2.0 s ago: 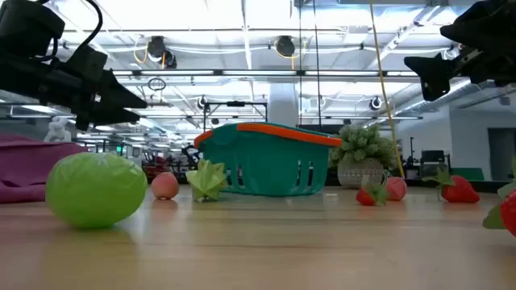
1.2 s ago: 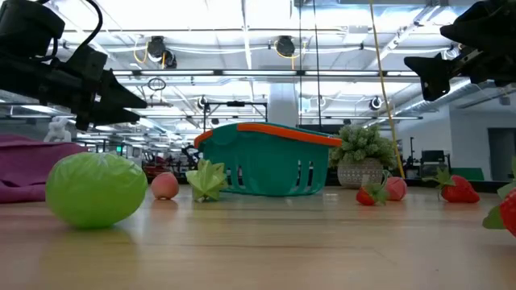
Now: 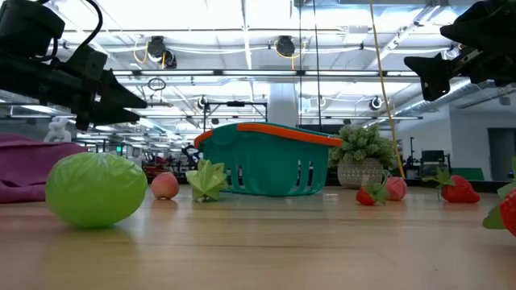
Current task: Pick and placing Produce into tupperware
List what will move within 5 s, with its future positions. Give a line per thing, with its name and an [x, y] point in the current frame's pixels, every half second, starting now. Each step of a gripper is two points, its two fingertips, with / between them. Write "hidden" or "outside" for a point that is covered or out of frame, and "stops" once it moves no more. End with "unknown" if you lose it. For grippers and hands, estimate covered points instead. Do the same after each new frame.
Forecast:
robot's left gripper: [141, 118]/[148, 106] [142, 116]/[149, 102] [148, 101]/[148, 77] [143, 33]/[144, 11] [127, 71]/[134, 54] [110, 93]/[121, 78] stops
robot's right gripper: [437, 41]/[406, 67] outside/[409, 26] [415, 5]/[391, 40] outside [414, 53]/[415, 67] [445, 103]/[450, 114] [464, 151]/[473, 166] [462, 175]/[472, 186] [455, 189]/[463, 197] [452, 190]/[458, 196] [440, 188]/[445, 193]

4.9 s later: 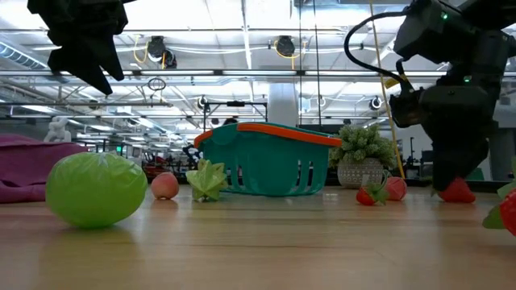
red strawberry with green leaves: [454, 188] [457, 189] [458, 189] [445, 173] hidden hidden hidden hidden hidden hidden hidden
robot's right gripper: [438, 187]/[443, 192] [447, 189]/[450, 194] [452, 191]/[455, 195] [442, 178]/[445, 184] [360, 102]/[363, 113] [286, 119]/[288, 124] [282, 147]/[285, 151] [280, 145]/[283, 149] stops

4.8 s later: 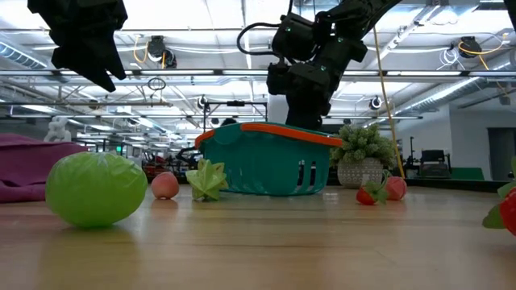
small pink peach: [395, 188] [395, 188] [395, 188] [395, 188] [395, 188] [395, 188] [395, 188] [395, 188] [395, 188] [395, 188] [382, 188]
robot's left gripper: [115, 91]/[125, 80] [116, 91]/[126, 80] [116, 91]/[126, 80] [116, 91]/[126, 80] [116, 91]/[126, 80] [116, 91]/[126, 80] [116, 91]/[126, 80] [111, 110]/[120, 102] [106, 119]/[112, 113] stops
robot's right gripper: [282, 144]/[284, 149] [276, 147]/[278, 152] [280, 166]/[281, 169] [267, 146]/[269, 151] [272, 149]/[273, 153] [274, 149]/[276, 154] [257, 108]/[257, 116] [308, 66]/[304, 82] [385, 150]/[381, 151] [395, 175]/[392, 173] [391, 179]/[388, 176]

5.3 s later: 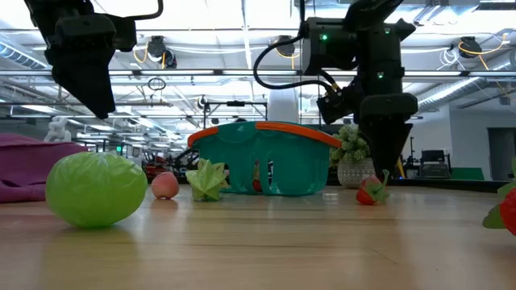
red strawberry with green leaves: [260, 180] [260, 180] [260, 180] [270, 181] stops
teal basket with orange handles: [264, 158] [264, 158] [264, 158] [274, 158] stops
robot's right gripper: [387, 179]/[385, 177] [379, 179]/[378, 177] [377, 186]/[375, 184] [378, 186]/[377, 184] [366, 165]/[366, 166] [373, 182]/[374, 182] [382, 184]/[382, 183] [376, 179]/[376, 178] [370, 169]/[370, 168] [380, 186]/[381, 184] [395, 153]/[396, 153]

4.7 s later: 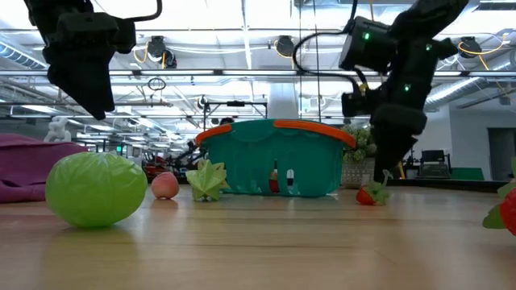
robot's left gripper: [103, 119]/[112, 112] [109, 117]/[117, 108] [112, 116]/[120, 108] stops
robot's right gripper: [376, 178]/[376, 177] [432, 151]/[432, 149] [509, 147]/[506, 143] outside outside outside outside outside outside outside outside

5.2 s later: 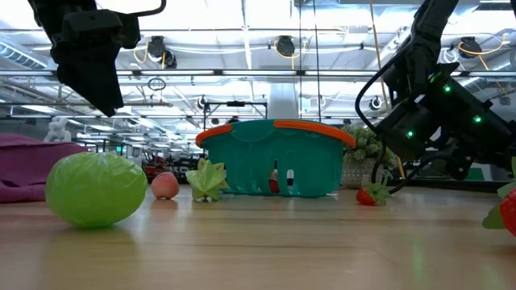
red strawberry with green leaves: [272, 181] [272, 181] [272, 181] [272, 181] [272, 181] [258, 181] [253, 182] stops
teal basket with orange handles: [275, 158] [275, 158] [275, 158] [275, 158] [275, 158] [263, 157] stops
small pink peach: hidden hidden hidden hidden [497, 186] [464, 187] [447, 186] [443, 186] stops
robot's right gripper: outside outside outside outside outside [504, 189]/[503, 188] [506, 181]/[501, 179] [502, 184]/[492, 180] [462, 164]/[459, 163] [453, 173]/[451, 172] [444, 173]/[443, 172]

